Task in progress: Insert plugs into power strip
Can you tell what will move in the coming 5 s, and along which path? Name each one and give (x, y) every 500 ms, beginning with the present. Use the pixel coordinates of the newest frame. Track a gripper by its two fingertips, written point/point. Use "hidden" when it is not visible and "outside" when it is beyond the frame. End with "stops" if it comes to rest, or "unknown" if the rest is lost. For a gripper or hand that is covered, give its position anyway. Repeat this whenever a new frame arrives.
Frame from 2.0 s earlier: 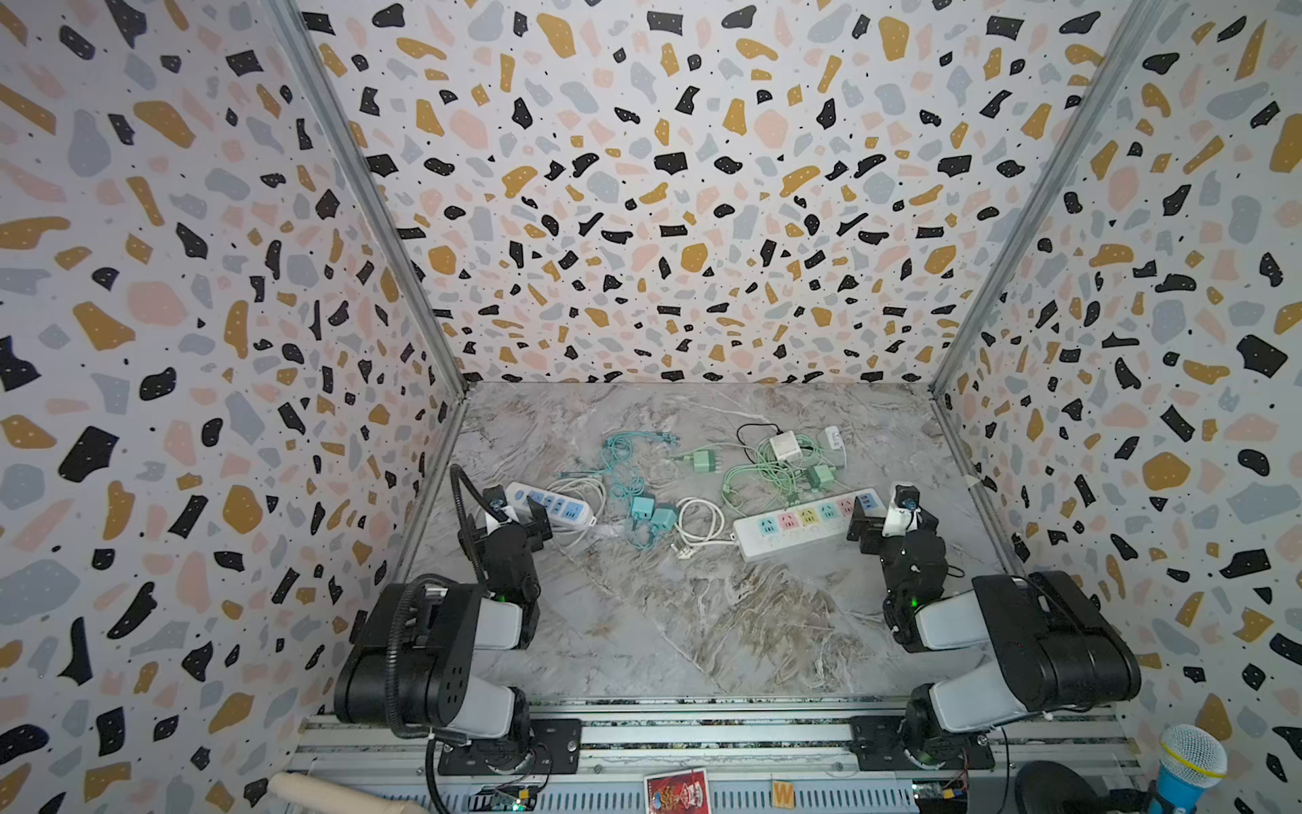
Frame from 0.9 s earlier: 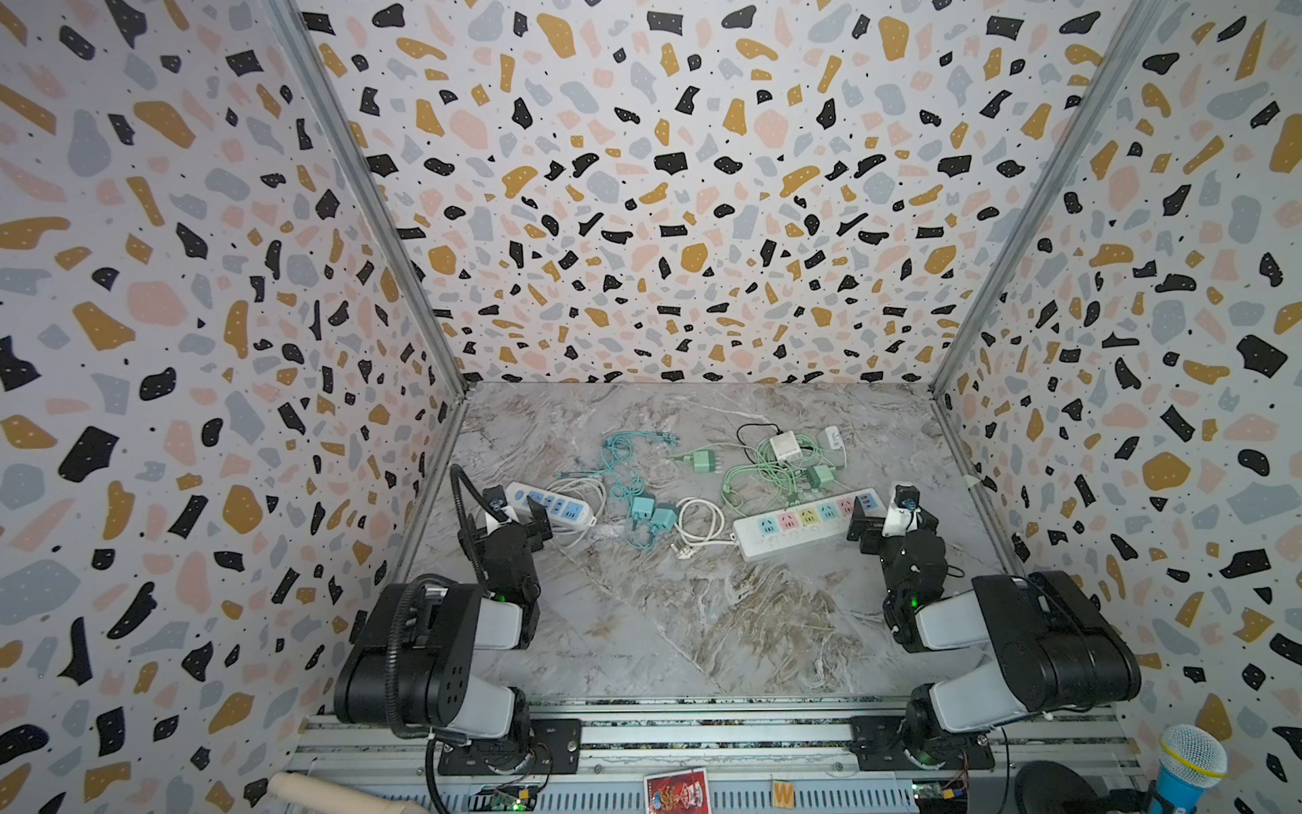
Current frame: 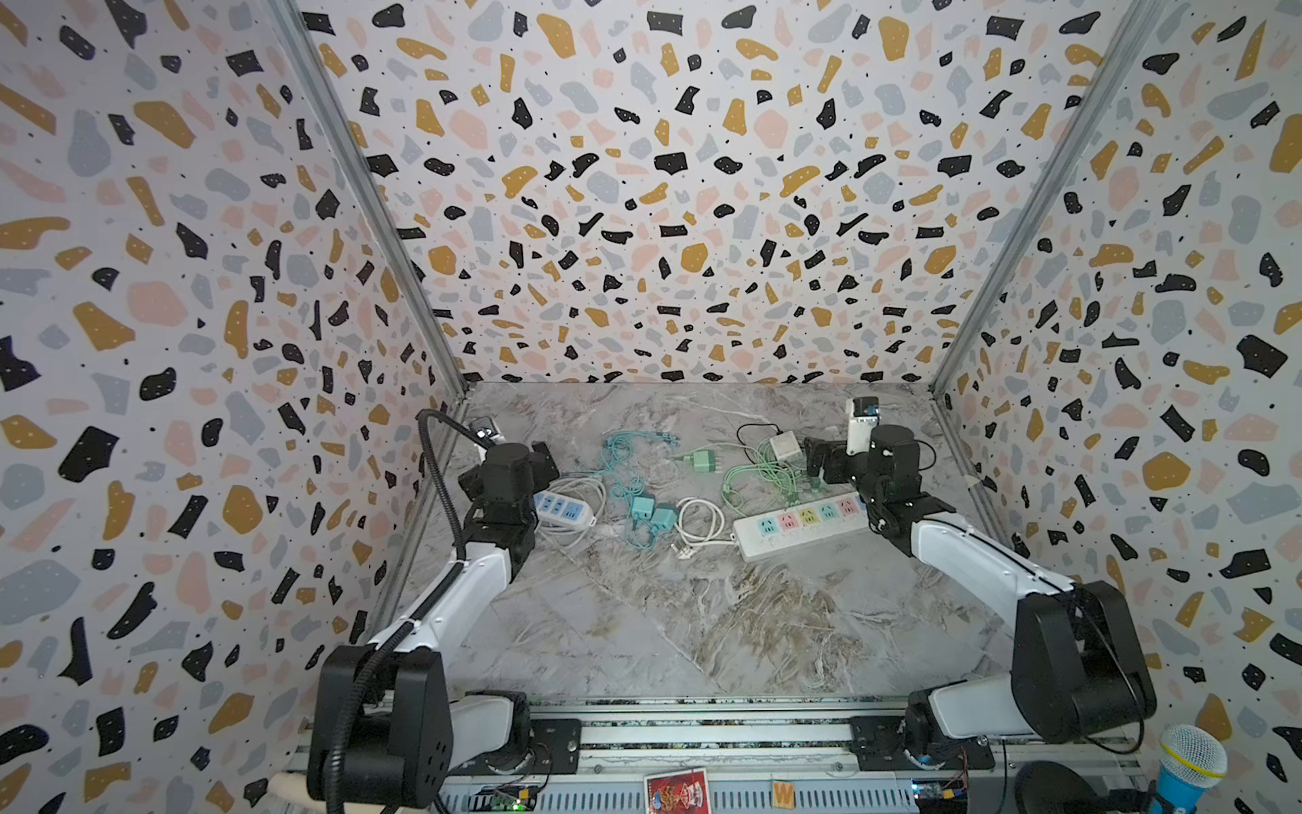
long white power strip with coloured sockets: (810, 523) (810, 523) (810, 523) (807, 523) (801, 524) (755, 533) stops
white plug with black cable: (785, 446) (785, 446) (785, 446) (785, 446) (785, 446) (785, 446) (785, 446) (785, 446) hidden hidden (788, 417)
teal plug with teal cable: (661, 521) (661, 521) (661, 521) (661, 521) (660, 520) (625, 525) stops
robot's left gripper: (482, 468)/(534, 447) (499, 485)/(549, 464) (565, 475)/(616, 465) (644, 468)/(692, 471) (663, 474)/(710, 481) (667, 450)/(713, 458) (634, 467)/(681, 472) (627, 488)/(674, 491) (628, 487)/(675, 490) (631, 488)/(677, 491) (680, 460)/(725, 469)
robot's right gripper: (807, 440)/(853, 439) (734, 474)/(773, 468) (764, 482)/(805, 484) (853, 484)/(893, 502) (842, 505)/(878, 523) (801, 524)/(838, 537) (797, 460)/(834, 466) (776, 445)/(810, 442) (770, 449)/(802, 444) (776, 446)/(801, 443) (778, 420)/(800, 421)

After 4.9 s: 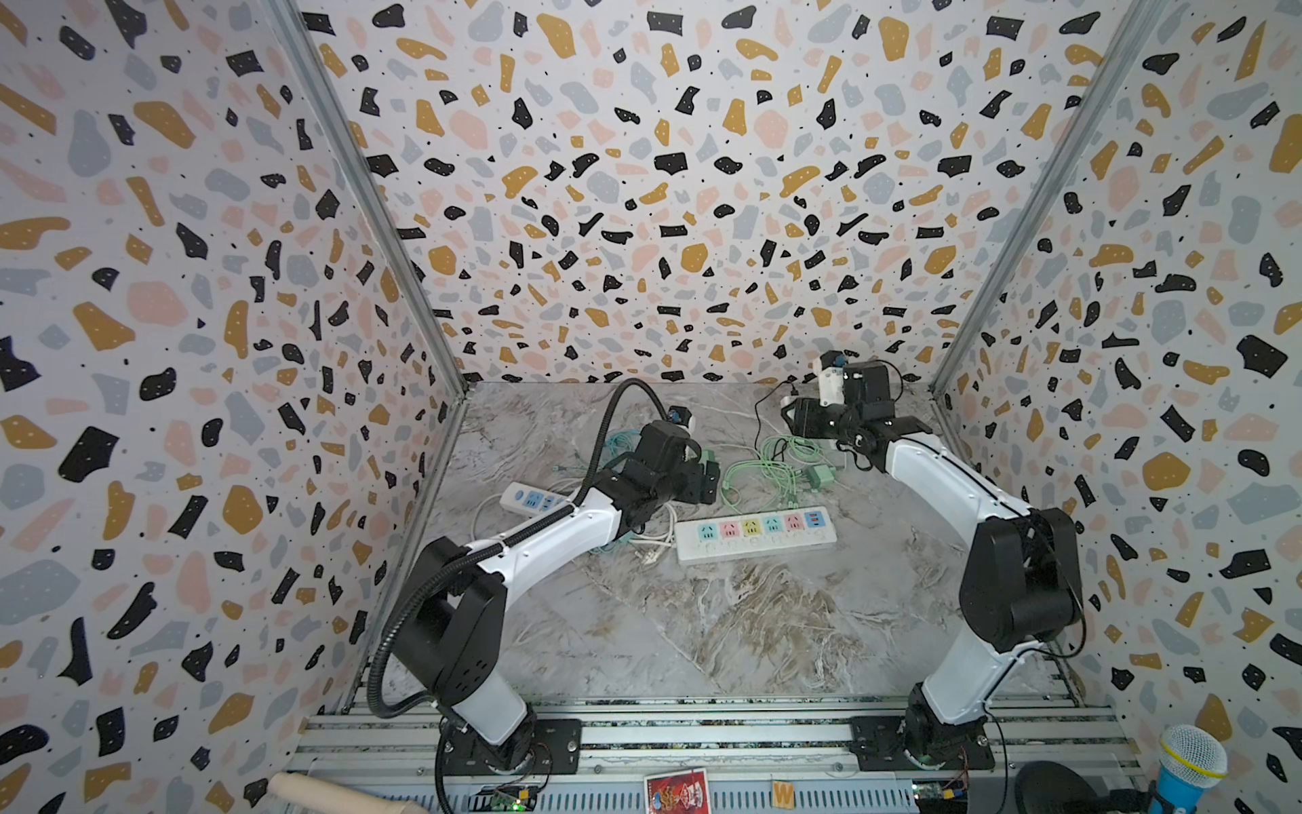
white plug with black cable: (791, 411) (765, 452) (761, 468) (757, 468) (755, 466) (755, 466) (753, 466) (730, 482) (707, 497) (705, 507) hidden
robot's left gripper: (671, 465)/(717, 474) (716, 451)/(754, 458) (731, 451)/(766, 454) (732, 457)/(764, 456) (745, 460)/(768, 459) (756, 463)/(768, 463) (757, 465)/(768, 466) (736, 475)/(749, 476) (696, 493)/(709, 499) (707, 495)/(719, 504) (692, 486)/(707, 490)
robot's right gripper: (782, 412)/(806, 413) (757, 455)/(776, 459) (748, 469)/(767, 470) (749, 470)/(768, 468) (747, 474)/(767, 471) (747, 476)/(767, 472) (749, 478)/(768, 473) (762, 463)/(788, 459) (786, 473)/(814, 472) (788, 488)/(816, 489) (809, 505)/(839, 513)

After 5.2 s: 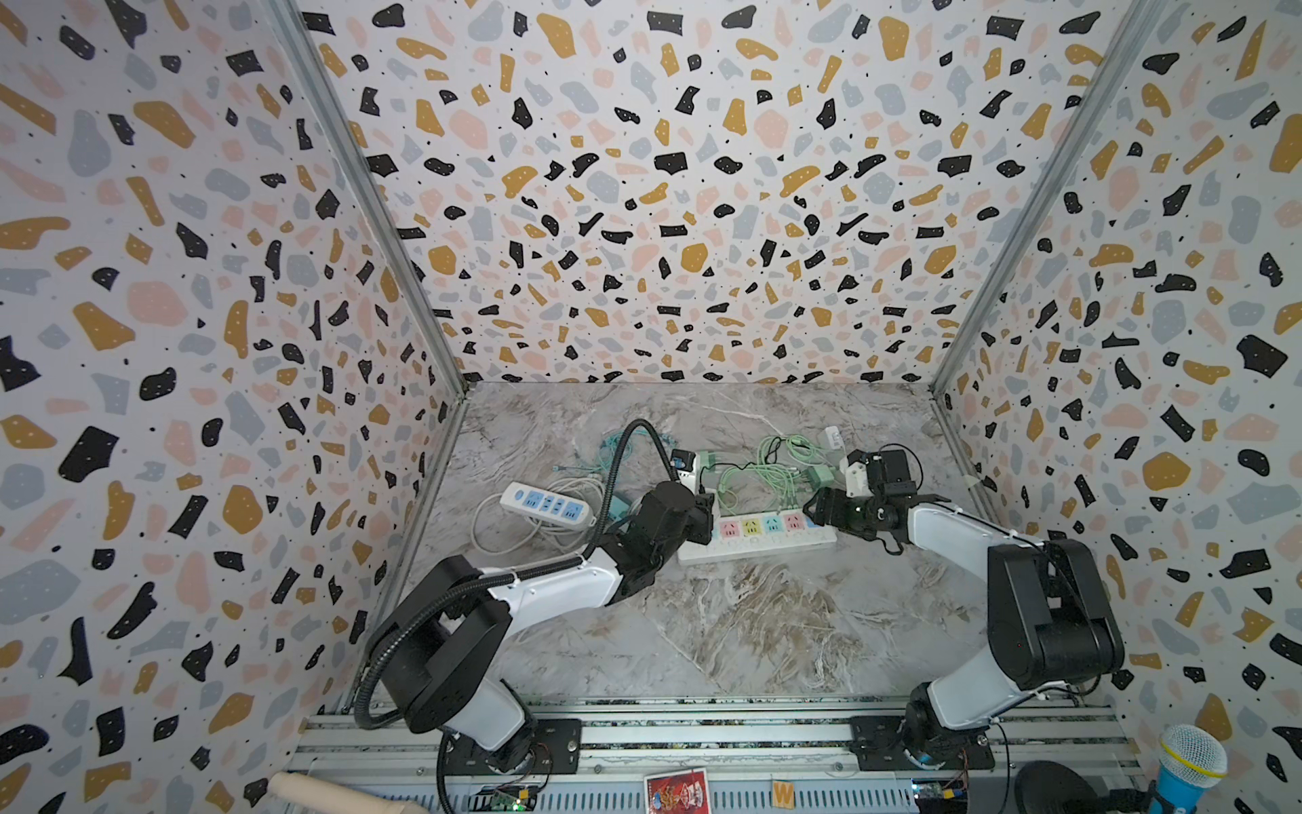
robot's left gripper: (696, 492)/(710, 495) (696, 494)/(711, 496) (686, 499)/(701, 500) (670, 513)/(686, 514) stops
robot's right gripper: (806, 508)/(835, 518) (799, 516)/(825, 527) (790, 537)/(814, 550) (791, 533)/(817, 545) (795, 530)/(822, 543) (799, 528)/(825, 540) (800, 524)/(826, 534) stops

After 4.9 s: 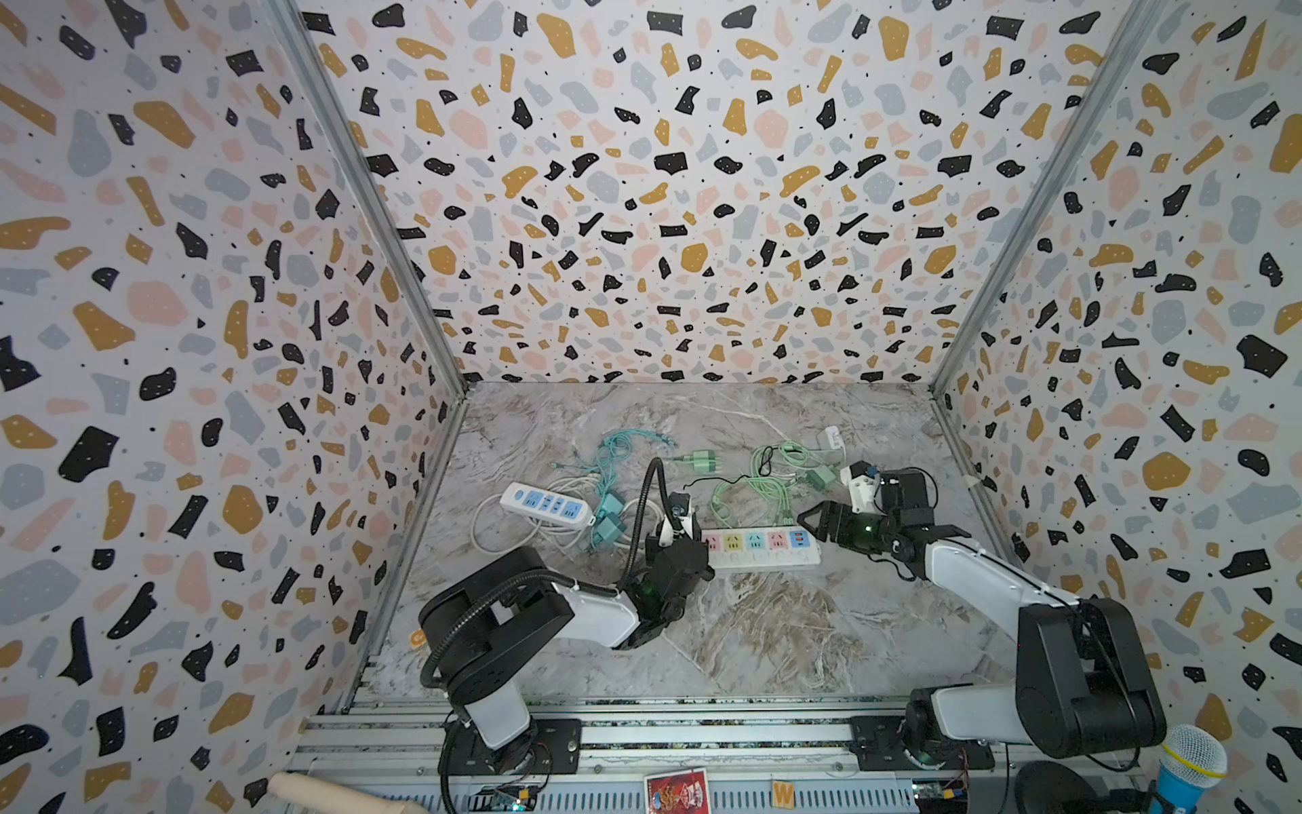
robot's right gripper: (800, 518)/(826, 528) (798, 517)/(823, 526) (798, 517)/(823, 525) (798, 518)/(822, 526) (798, 521)/(822, 529) (797, 524)/(821, 531) (795, 537)/(818, 544) (791, 546)/(813, 553) (804, 545)/(830, 555) (792, 553)/(815, 562) (790, 556)/(812, 566)

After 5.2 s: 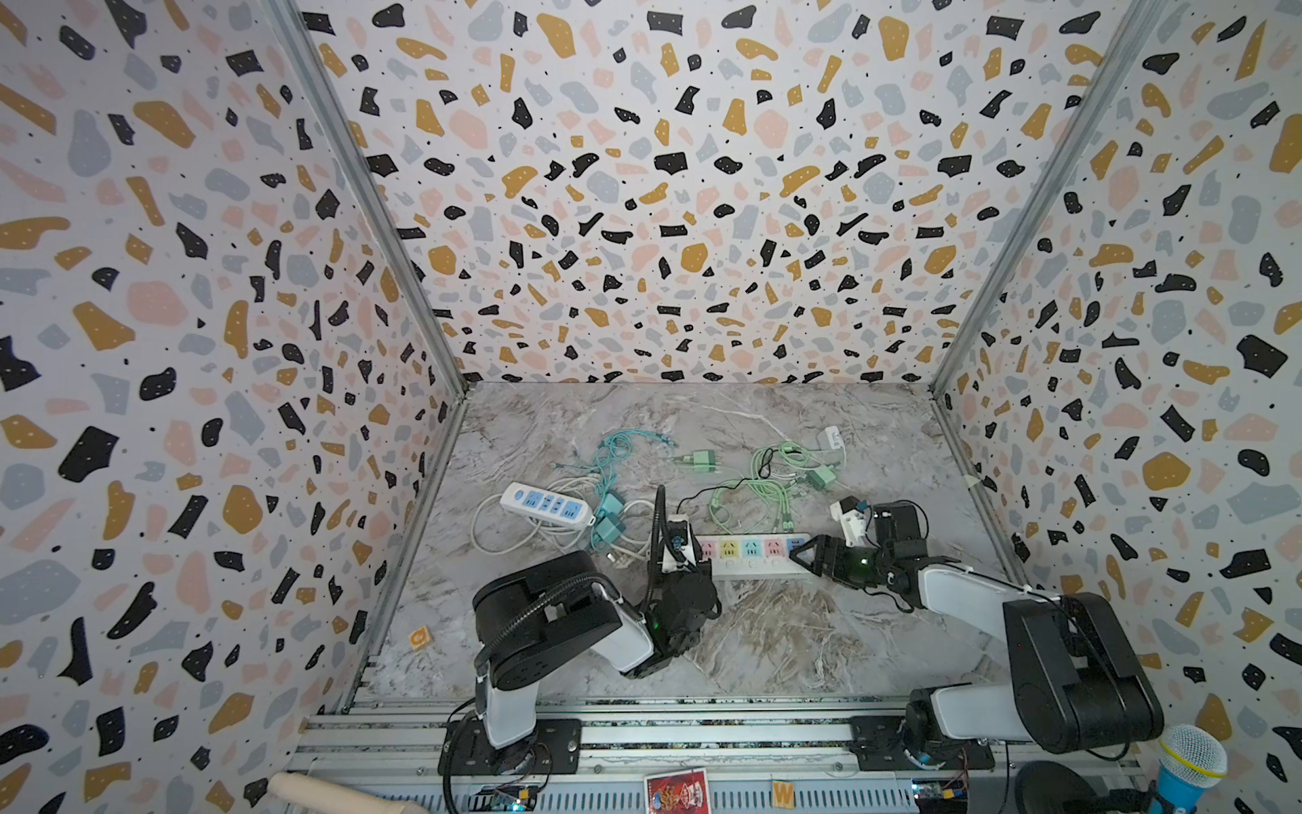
white plug with white cable: (832, 438) (832, 438) (832, 438) (832, 438) (832, 438) (832, 438) (832, 438) (832, 438) (837, 429) (848, 406) (892, 327)
green plug with green cable: (820, 476) (820, 476) (820, 476) (820, 476) (820, 476) (820, 476) (820, 476) (820, 476) (820, 476) (820, 474) (843, 444)
robot's left gripper: (674, 528)/(690, 528) (675, 536)/(691, 536) (672, 537)/(688, 536) (662, 543)/(696, 543) (662, 514)/(718, 514) (636, 473)/(694, 470) (622, 468)/(680, 467) (622, 467)/(679, 466) (620, 466)/(676, 464) (615, 466)/(672, 464) (610, 461)/(668, 457)
robot's right gripper: (790, 555)/(812, 565) (789, 556)/(811, 566) (789, 555)/(811, 565) (801, 518)/(824, 530) (818, 464)/(845, 476) (825, 430)/(853, 441) (818, 432)/(842, 439) (819, 433)/(838, 438) (822, 440)/(833, 442) (839, 403)/(851, 405) (883, 322)/(897, 324)

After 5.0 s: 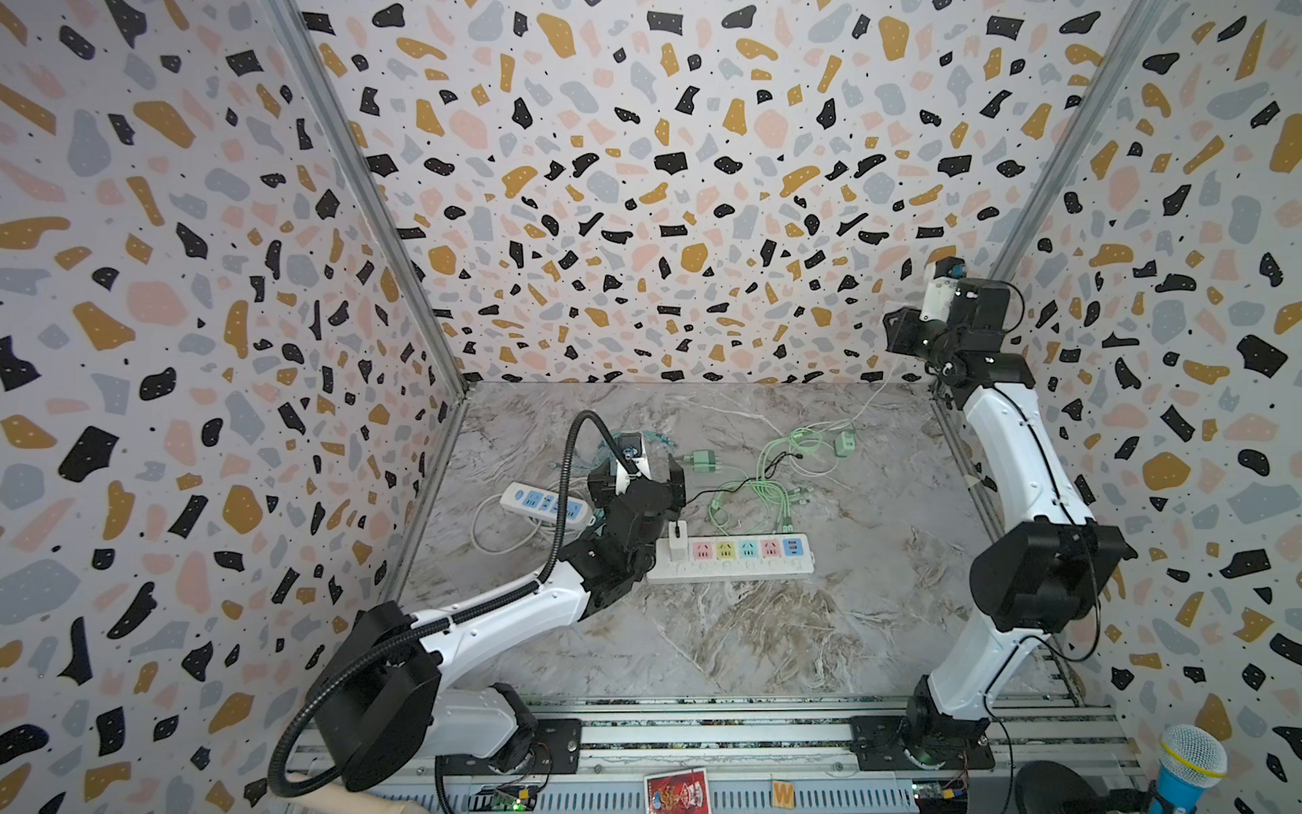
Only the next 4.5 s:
white plug with white cable: (895, 322) (886, 338) (846, 417) hidden hidden hidden hidden hidden hidden hidden
green plug with green cable: (844, 442) (848, 455) (831, 491) (822, 495) (824, 500) (829, 502) (832, 503) (834, 502) (839, 498) (808, 455)
robot's left gripper: (611, 461)/(668, 457) (616, 461)/(672, 459) (675, 441)/(722, 451) (717, 432)/(755, 445) (768, 441)/(800, 462) (803, 479)/(826, 507) (816, 483)/(834, 512) (822, 491)/(833, 511) (832, 501)/(838, 511) (807, 459)/(815, 468)
robot's right gripper: (886, 317)/(900, 319) (875, 326)/(889, 326) (839, 427)/(851, 430) (888, 464)/(903, 467) (920, 449)/(936, 454) (889, 462)/(902, 467) stops

